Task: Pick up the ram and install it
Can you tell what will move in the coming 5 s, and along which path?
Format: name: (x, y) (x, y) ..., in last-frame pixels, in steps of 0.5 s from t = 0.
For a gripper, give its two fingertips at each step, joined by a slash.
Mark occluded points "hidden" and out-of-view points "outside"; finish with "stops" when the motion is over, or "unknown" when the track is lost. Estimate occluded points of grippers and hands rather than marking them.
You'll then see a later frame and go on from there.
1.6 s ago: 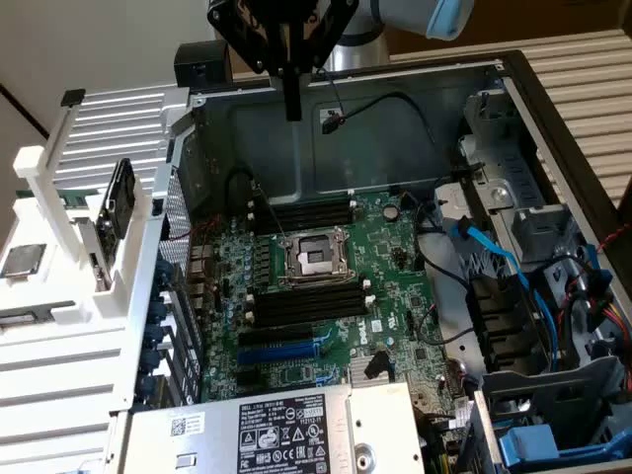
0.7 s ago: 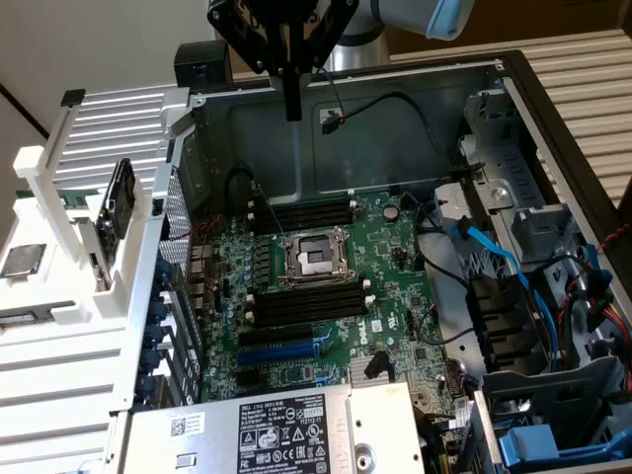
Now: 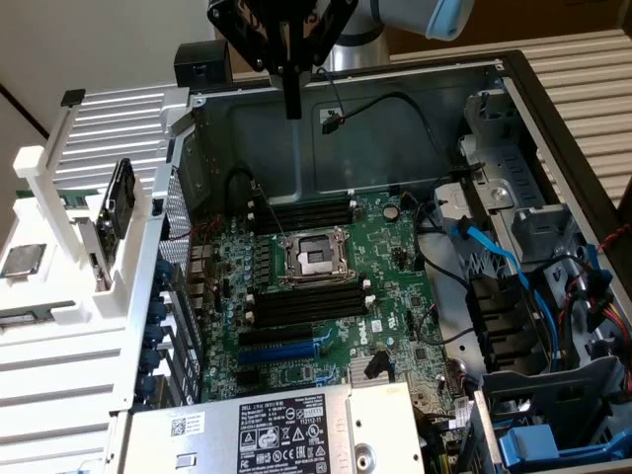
black robot gripper: (290, 118)/(298, 118) (288, 113)/(296, 112) (280, 109)/(288, 108) (265, 109)/(273, 108) (248, 109)/(256, 108) (227, 111)/(235, 110) (202, 114)/(210, 113) (186, 116)/(194, 115) (166, 118)/(174, 117) (143, 121)/(151, 120) (120, 124)/(128, 123)

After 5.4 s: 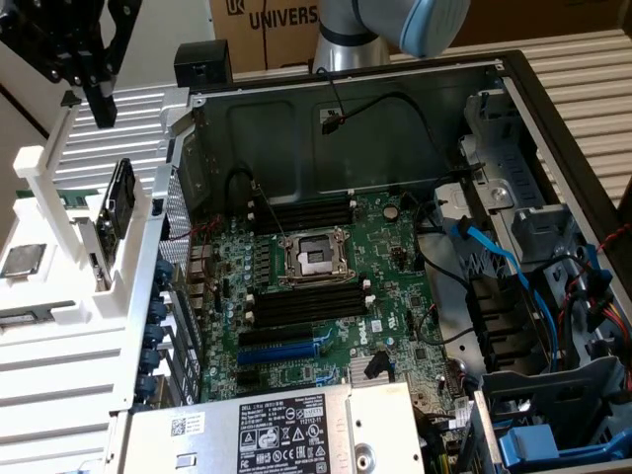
black robot gripper: (102, 127)/(110, 126) (76, 131)/(83, 130) (50, 135)/(58, 134) (24, 138)/(32, 137) (4, 142)/(9, 141) outside outside outside outside outside outside

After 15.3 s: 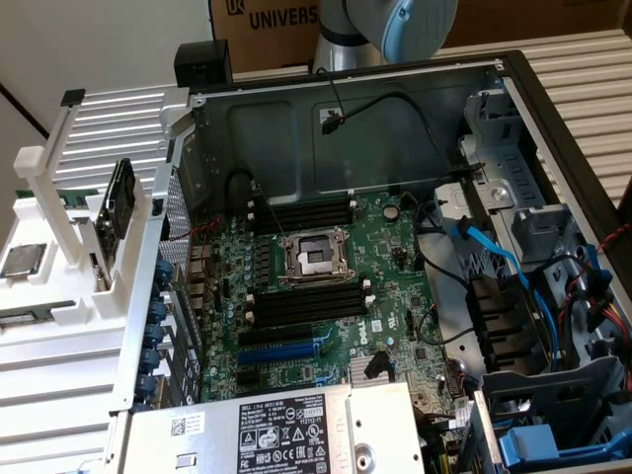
black robot gripper: outside outside outside outside outside outside (4, 259)/(7, 252) (8, 266)/(11, 259) (13, 273)/(16, 266) (19, 278)/(22, 271) (25, 281)/(28, 274)

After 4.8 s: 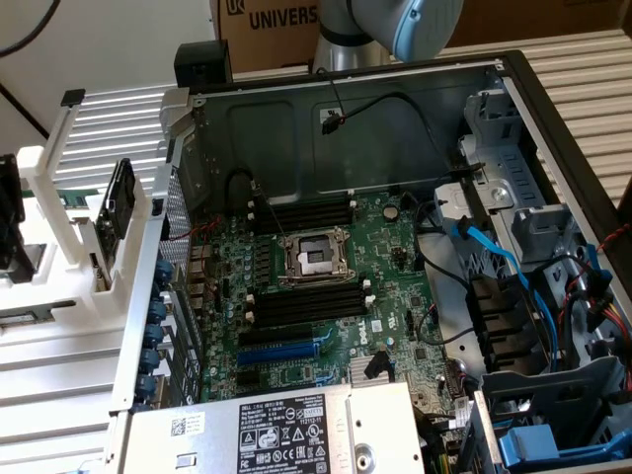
black robot gripper: (23, 280)/(26, 274) (28, 281)/(31, 274) (27, 288)/(30, 281) (28, 293)/(31, 286) (29, 297)/(32, 290) (30, 299)/(33, 292) (30, 300)/(33, 294) stops

